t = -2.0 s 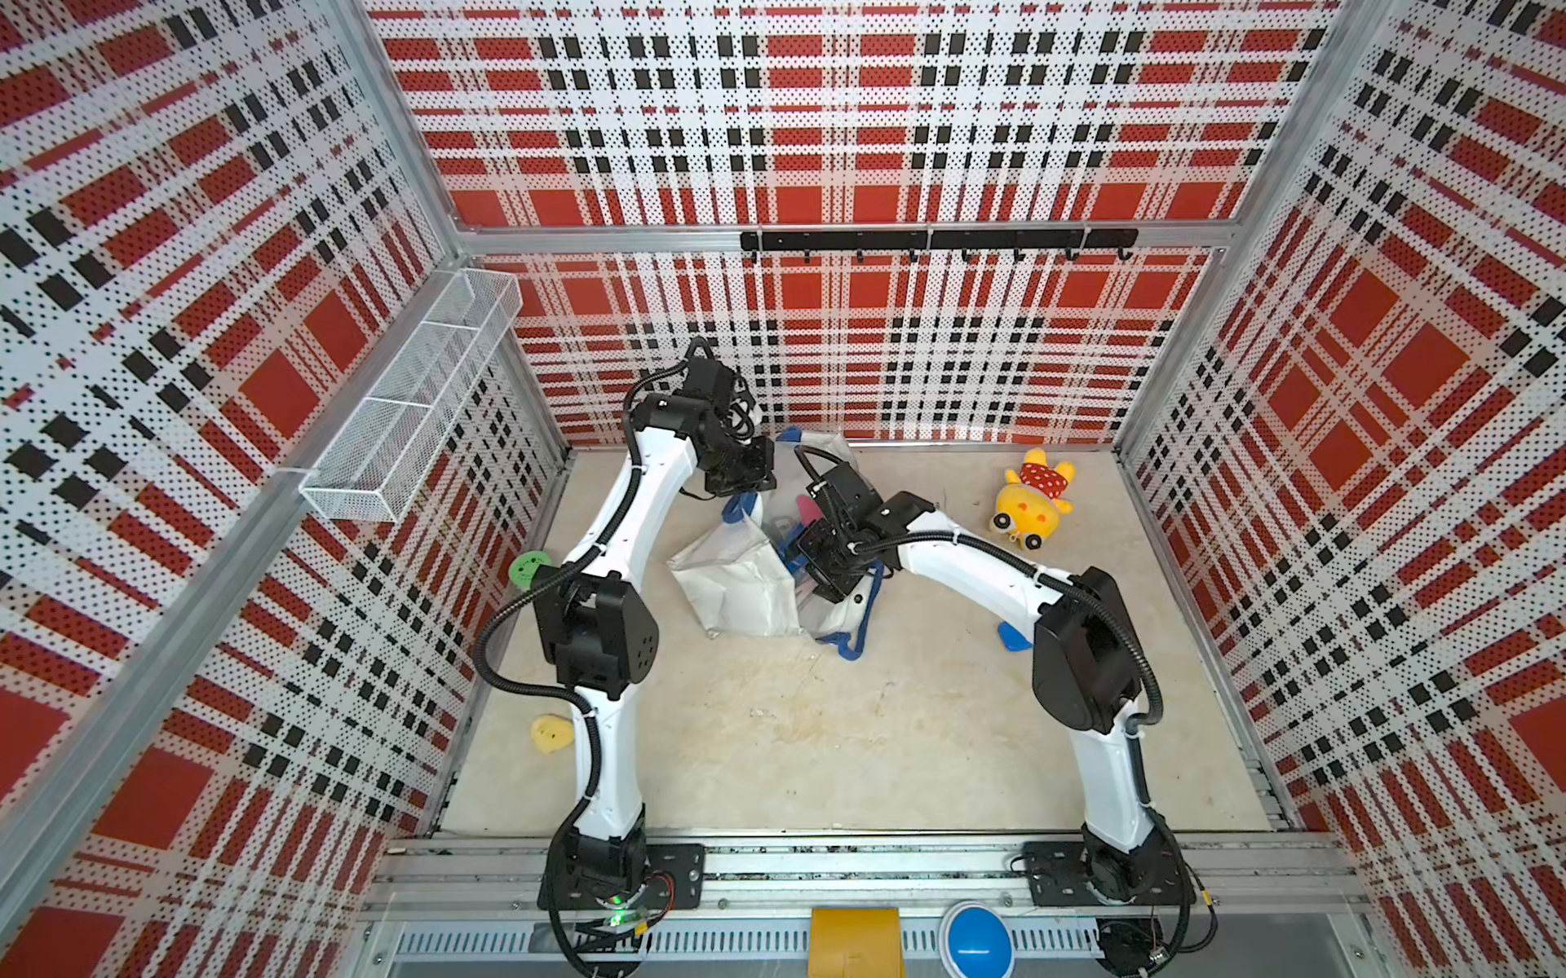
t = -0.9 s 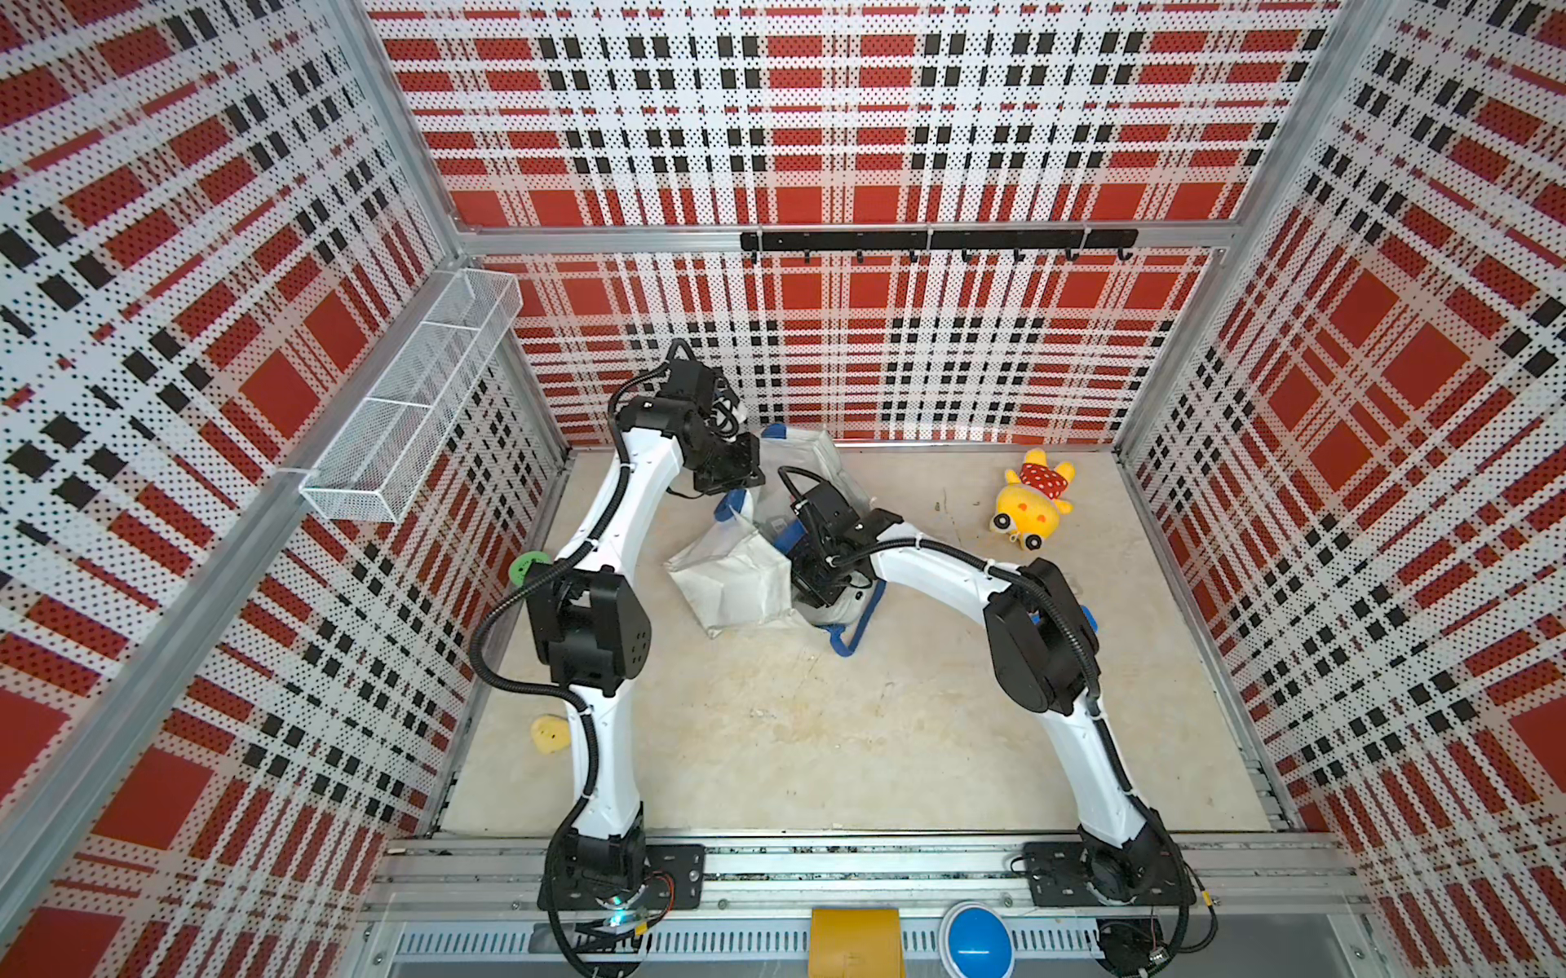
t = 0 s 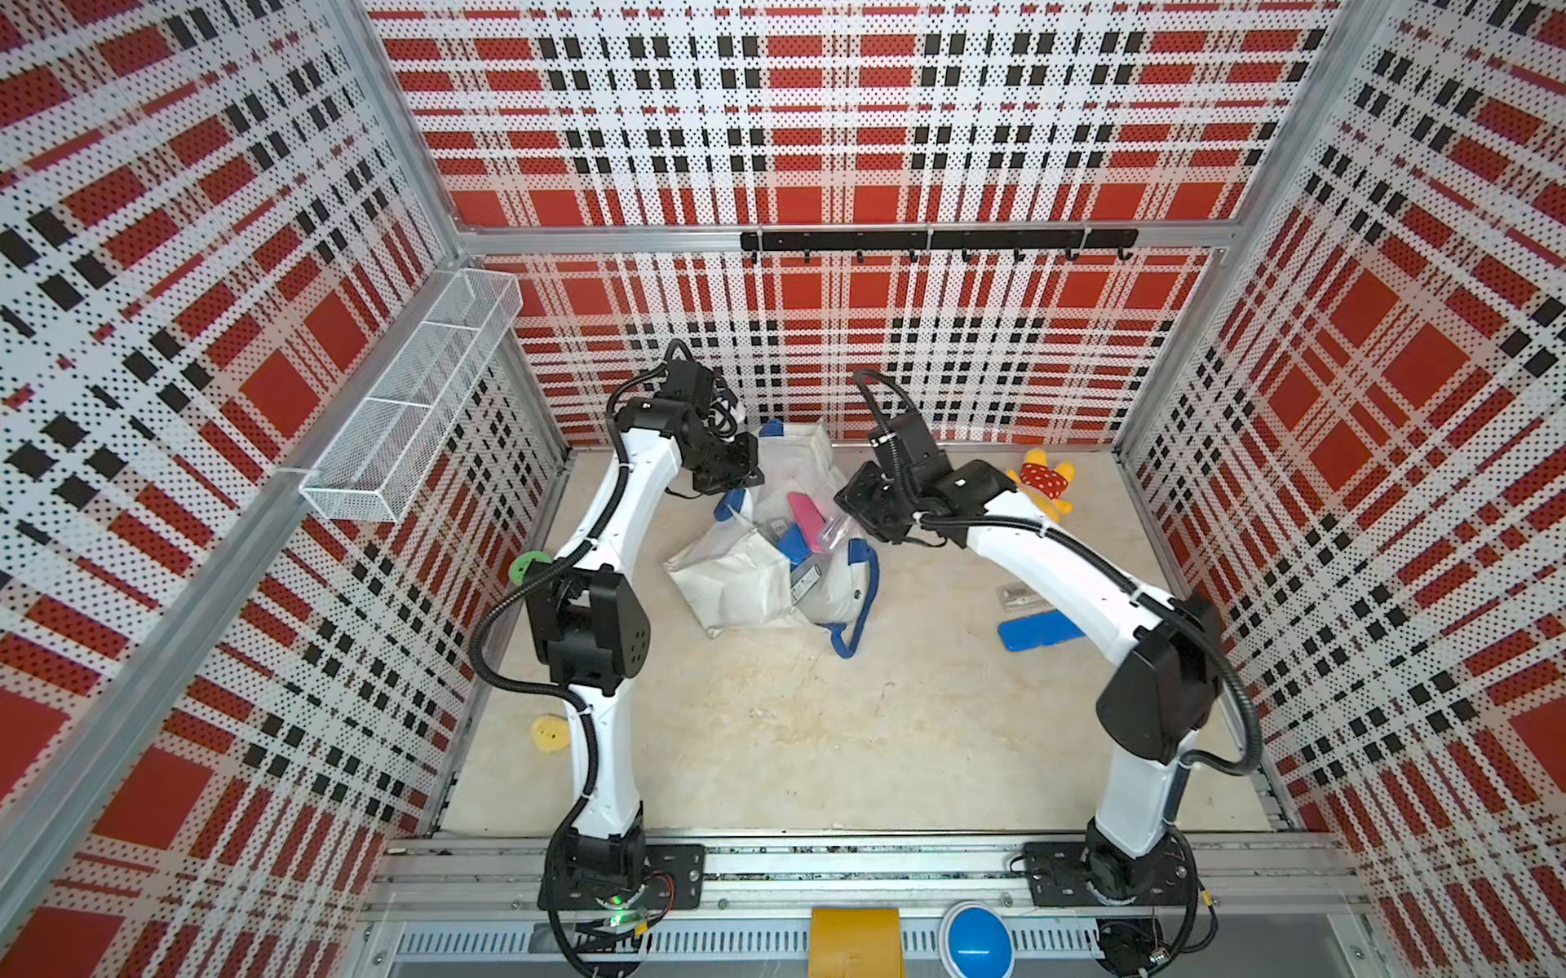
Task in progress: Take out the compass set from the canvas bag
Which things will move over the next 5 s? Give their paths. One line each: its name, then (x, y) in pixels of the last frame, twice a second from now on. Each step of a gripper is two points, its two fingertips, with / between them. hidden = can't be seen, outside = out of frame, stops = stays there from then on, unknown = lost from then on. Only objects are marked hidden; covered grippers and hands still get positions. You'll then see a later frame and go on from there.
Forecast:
clear compass case: (837, 528) (991, 584) (1045, 674) (1045, 676) (1045, 664) (1047, 660) (1047, 660) hidden hidden hidden (1047, 660)
robot's right gripper: (838, 497)/(858, 514) (1011, 555)/(1029, 577) (1034, 657)/(1052, 679) (1044, 657)/(1058, 680) (1043, 637)/(1059, 675) (1011, 572)/(1032, 599) (798, 499)/(816, 504) (788, 514)/(810, 516) (797, 523)/(822, 523) (798, 501)/(835, 504) (839, 564)/(874, 571)

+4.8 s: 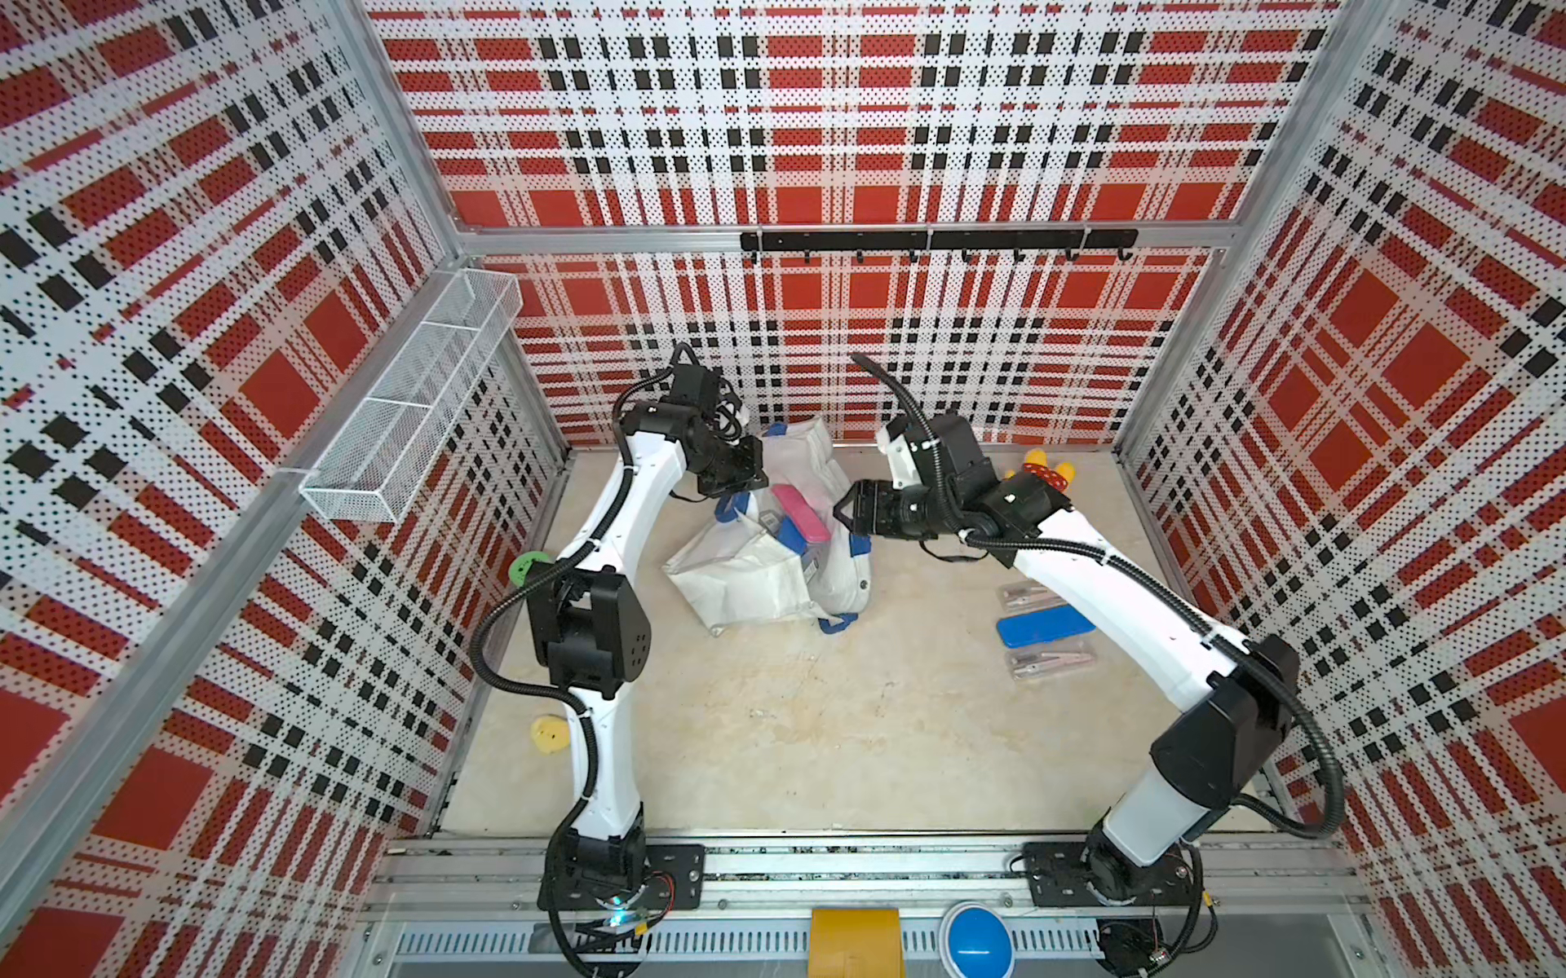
white canvas bag with blue handles: (776, 540) (776, 540) (788, 545) (776, 621) stops
clear compass case with label: hidden hidden (805, 599) (803, 663) (805, 677) (805, 675) (806, 674) (807, 672) (803, 667) (809, 661) (813, 659)
blue compass case: (793, 538) (793, 538) (795, 565) (788, 628) (793, 643) (793, 643) (793, 644) (793, 645) (790, 641) stops
pink compass case: (800, 513) (800, 513) (825, 523) (807, 587) (815, 601) (810, 599) hidden hidden hidden hidden (798, 572)
second blue compass case: hidden hidden (788, 584) (783, 645) (786, 660) (786, 660) (787, 659) (788, 658) (786, 650) (790, 644) (795, 641)
robot's left gripper: (765, 482)/(767, 482) (765, 482)/(767, 482) (757, 491)/(759, 490) (741, 545)/(743, 544) (741, 567)/(744, 567) stops
robot's right gripper: (835, 511)/(873, 516) (836, 573)/(853, 578) (837, 579)/(838, 580) (857, 665)/(857, 666) (859, 657)/(880, 664) (810, 620)/(836, 617) (779, 626)/(816, 619) (795, 627)/(831, 622) (797, 614)/(824, 611) (807, 606)/(825, 604) (826, 603)/(845, 601)

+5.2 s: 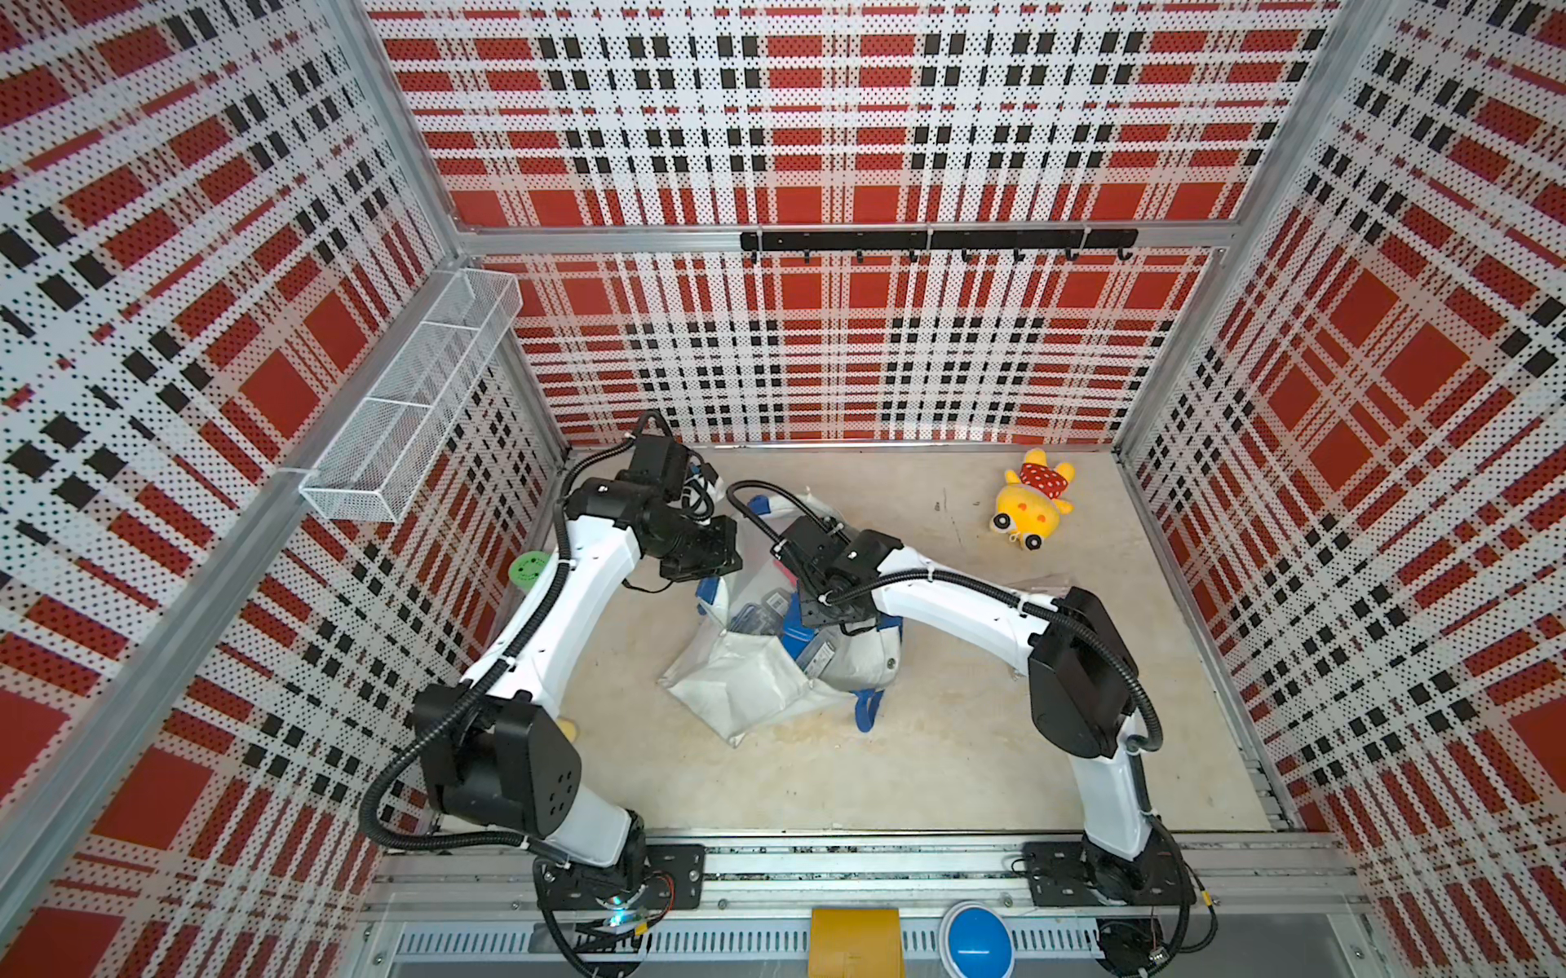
white canvas bag with blue handles: (783, 626) (786, 623) (793, 619) (796, 615) (799, 612) (806, 590) (806, 577) (800, 573) stops
clear compass case with label: (815, 658) (820, 653) (832, 643) (837, 634) (843, 625) (842, 618) hidden hidden hidden (827, 601) (827, 601)
blue compass case: (798, 628) (803, 628) (812, 621) (815, 614) (817, 604) (823, 594) (813, 572) hidden hidden (810, 577) (810, 577)
pink compass case: (798, 572) hidden hidden hidden (795, 557) (815, 538) (812, 529) hidden hidden (817, 538) (817, 538)
second blue compass case: (798, 641) (803, 638) (815, 628) (818, 622) (819, 613) (822, 605) hidden hidden hidden (807, 589) (807, 589)
robot's left gripper: (738, 565)/(740, 565) (746, 565)/(749, 564) (751, 563)/(753, 562) (753, 562)/(755, 561) (751, 562)/(754, 561) (750, 535)/(752, 534) (780, 515)/(782, 515) (780, 514)/(782, 514) (763, 525)/(766, 524) stops
robot's right gripper: (817, 607)/(843, 604) (806, 610)/(840, 606) (824, 594)/(842, 592) (839, 584)/(859, 582) (834, 578)/(844, 576) (832, 580)/(834, 580) (812, 582)/(817, 582) (767, 603)/(775, 603) (735, 622)/(754, 621) (861, 496)/(893, 510) (868, 549)/(900, 558)

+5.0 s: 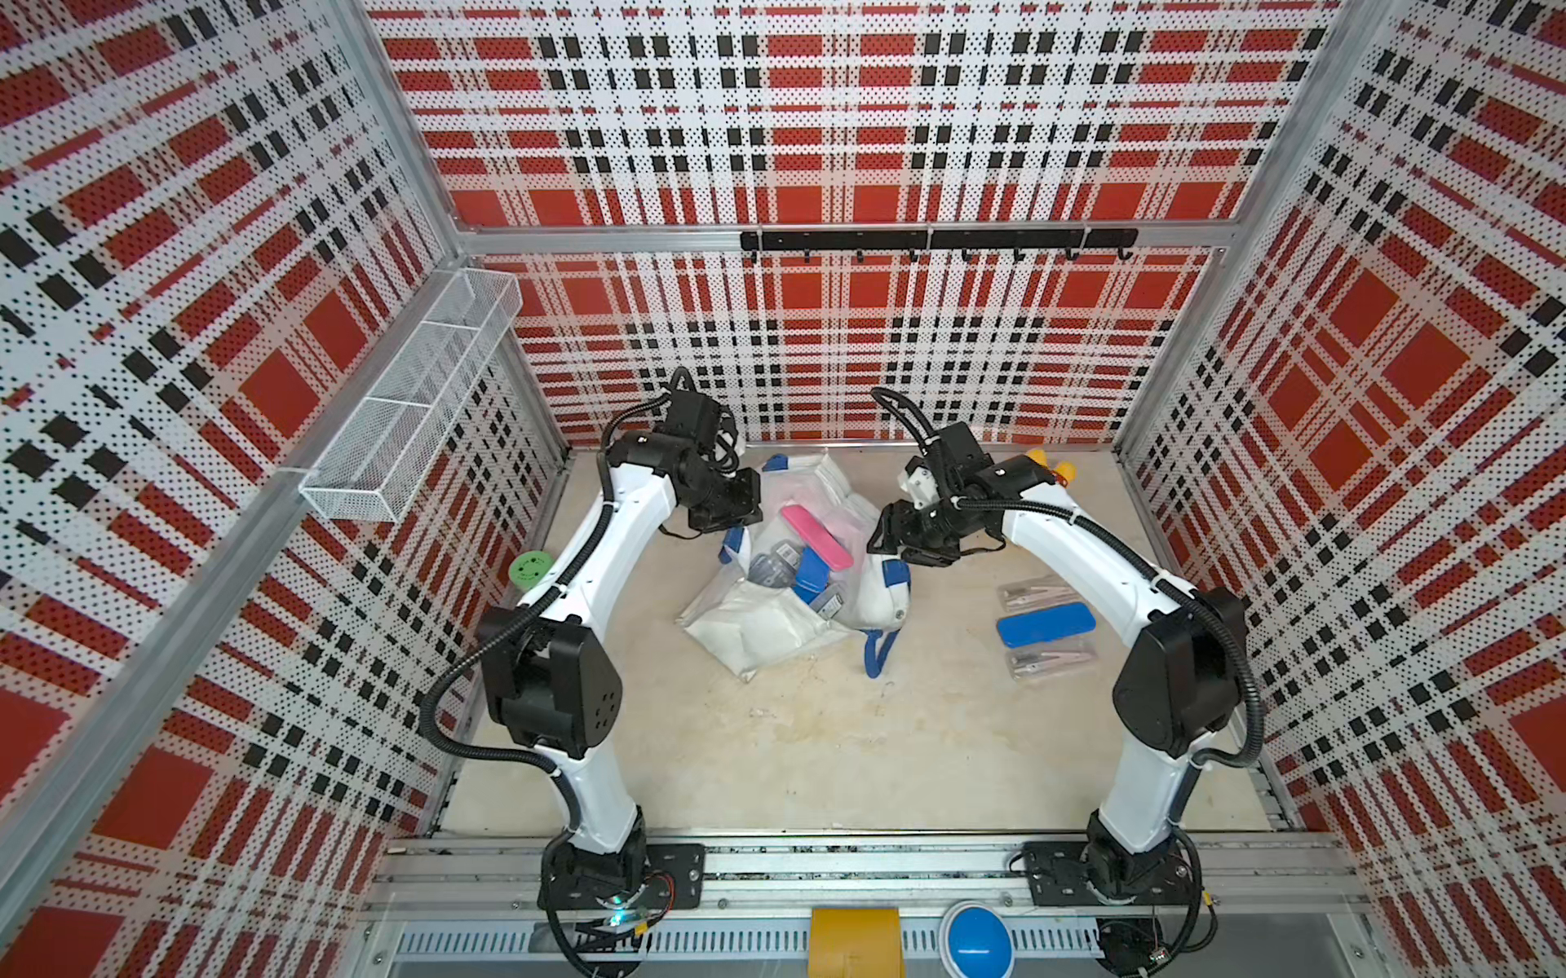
white canvas bag with blue handles: (795, 567) (788, 562) (787, 563) (786, 564) (795, 578) (812, 600) stops
clear compass case with label: (827, 601) (822, 597) (819, 603) (816, 609) (809, 622) (800, 640) stops
blue compass case: (810, 577) (807, 575) (807, 581) (807, 587) (803, 596) (794, 607) stops
pink compass case: (817, 538) (817, 538) (826, 547) (836, 556) (834, 563) (826, 569) (824, 567) (822, 561) (821, 555) (817, 555) hidden
second blue compass case: (807, 589) (805, 587) (803, 593) (801, 599) (795, 610) (787, 623) stops
robot's left gripper: (759, 517)/(761, 517) (713, 510)/(747, 504) (678, 608)/(720, 591) (711, 574)/(750, 554) (731, 611)/(733, 610) (762, 672)/(765, 671) (772, 674)/(774, 672) stops
robot's right gripper: (868, 549)/(900, 558) (861, 546)/(862, 547) (852, 557)/(853, 557) (858, 568)/(859, 569) (862, 565)/(863, 566) (876, 563)/(898, 573) (821, 618)/(829, 620) (800, 632)/(816, 644) (793, 641)/(825, 668) (784, 635)/(808, 657) (780, 622)/(790, 630)

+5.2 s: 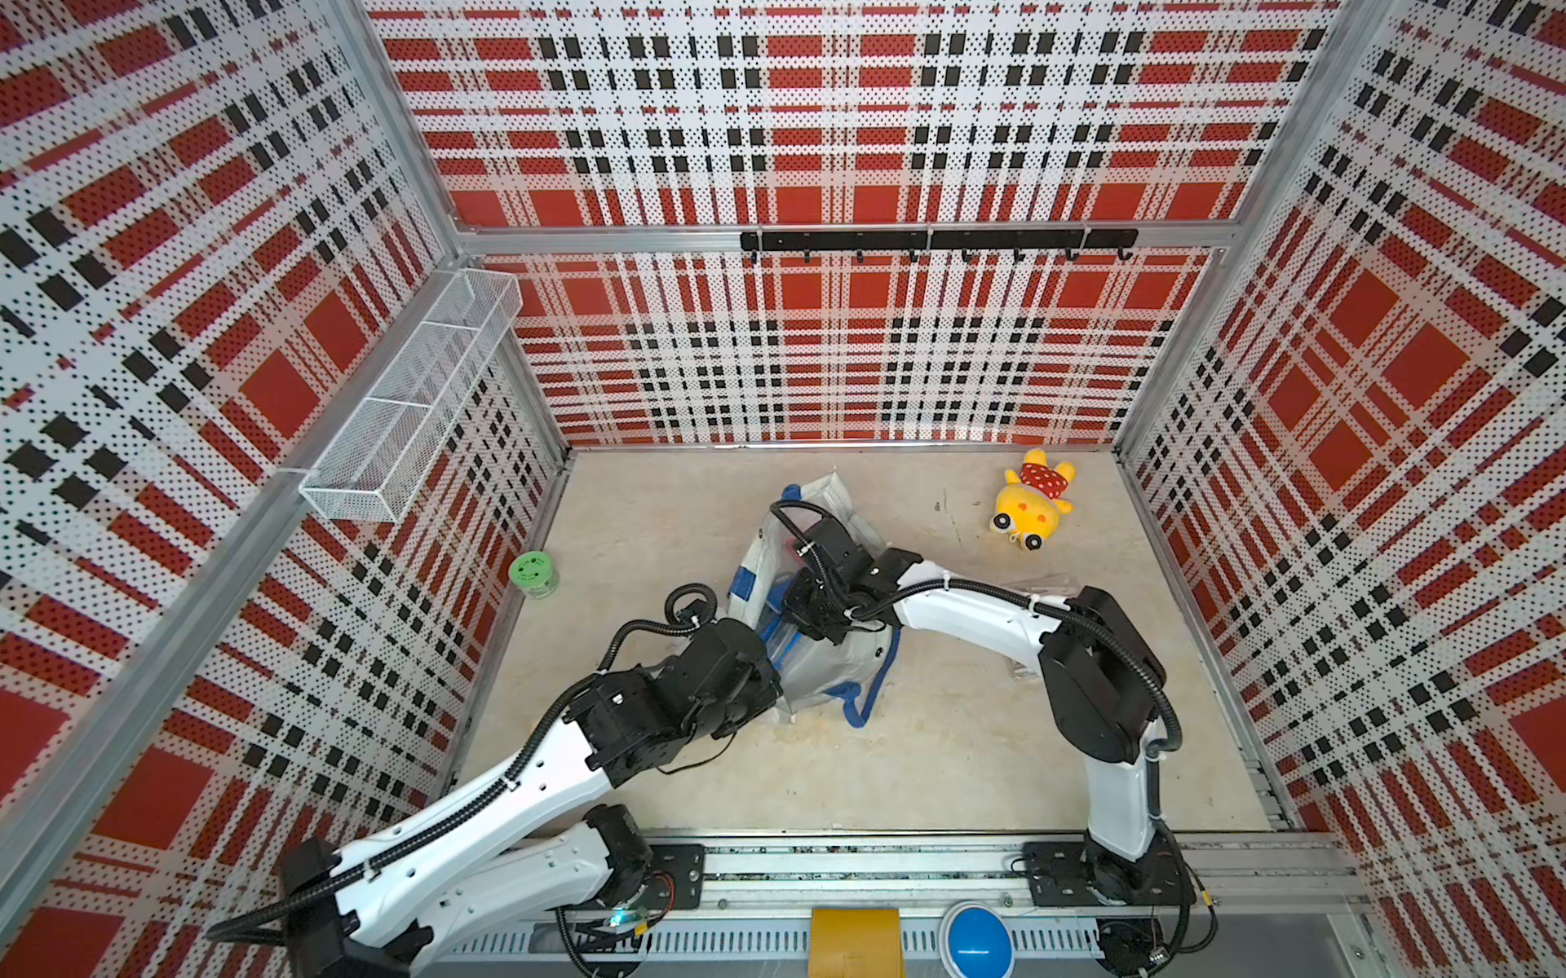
clear compass case with label: (795, 643) (821, 615) (925, 583) (1046, 673) (1055, 700) (1059, 713) (1052, 704) stops
robot's right gripper: (781, 617)/(790, 624) (805, 591)/(814, 597) (943, 535)/(951, 543) (1047, 671)/(1054, 682) (1062, 716)/(1069, 727) (1057, 696)/(1077, 724) (1052, 665)/(1073, 702) (995, 553)/(1025, 577) (832, 567)/(854, 569) (809, 607)/(830, 609) (790, 606)/(824, 619)

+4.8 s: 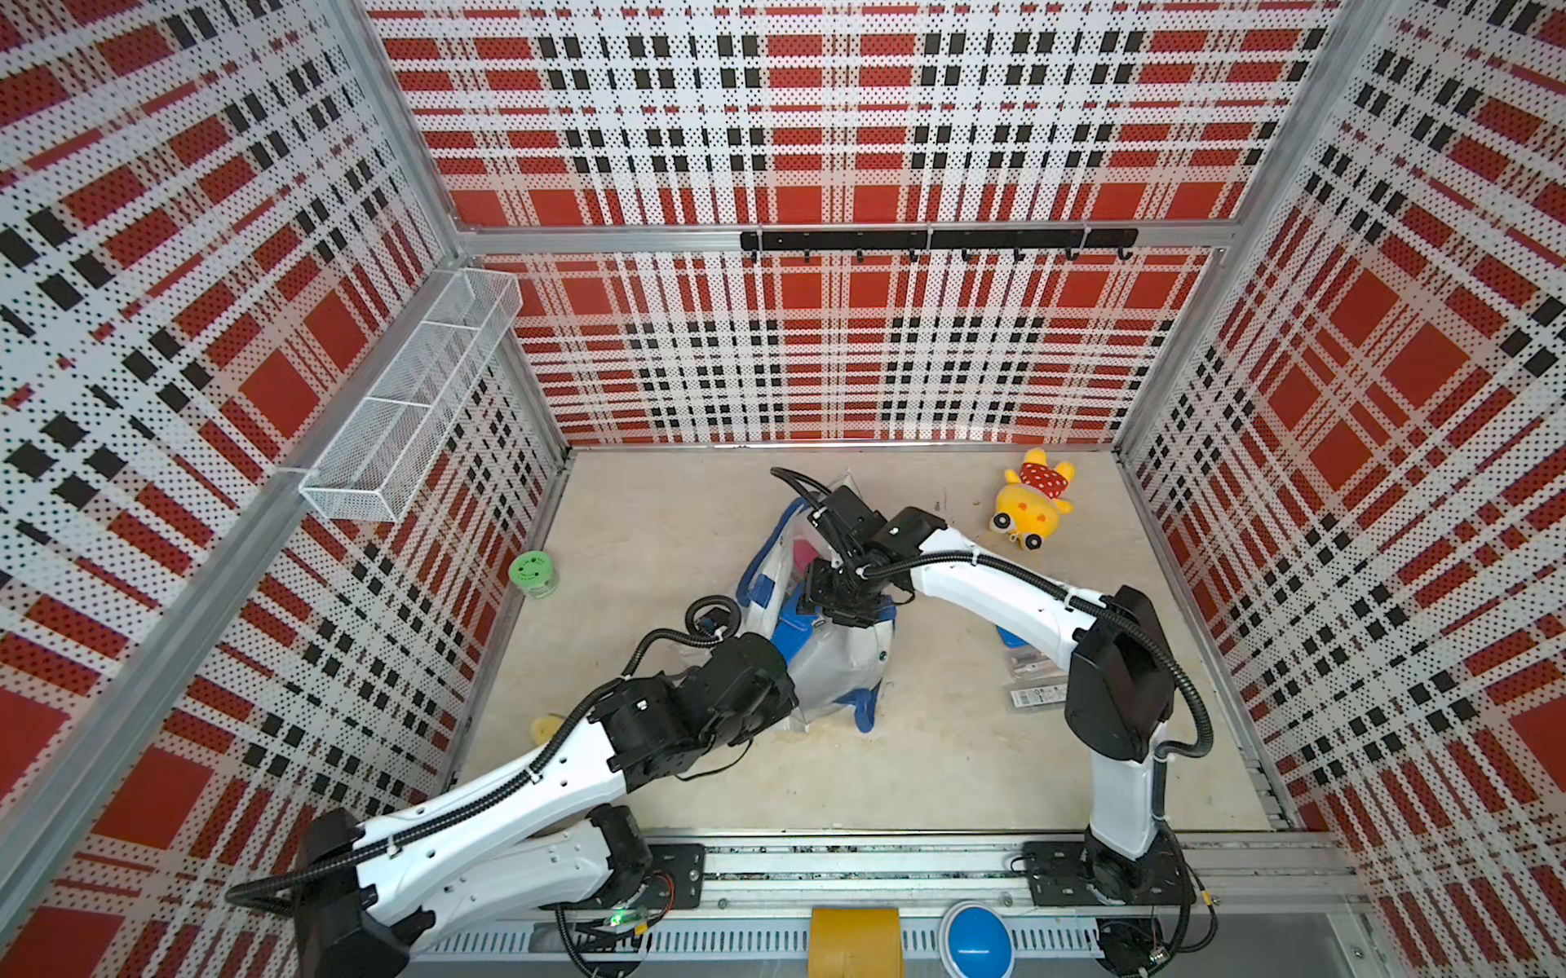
blue compass case: (798, 614) (795, 616) (798, 616) (798, 619) (800, 621) (810, 627) (834, 614) (859, 583) (956, 563) stops
robot's right gripper: (798, 610)/(831, 620) (775, 603)/(811, 624) (787, 598)/(819, 625) (787, 604)/(820, 630) (795, 612)/(821, 629) (796, 617)/(825, 633) (802, 633)/(832, 648) (832, 607)/(865, 617) (957, 571)/(990, 585) (935, 593)/(967, 597) (931, 577)/(960, 579)

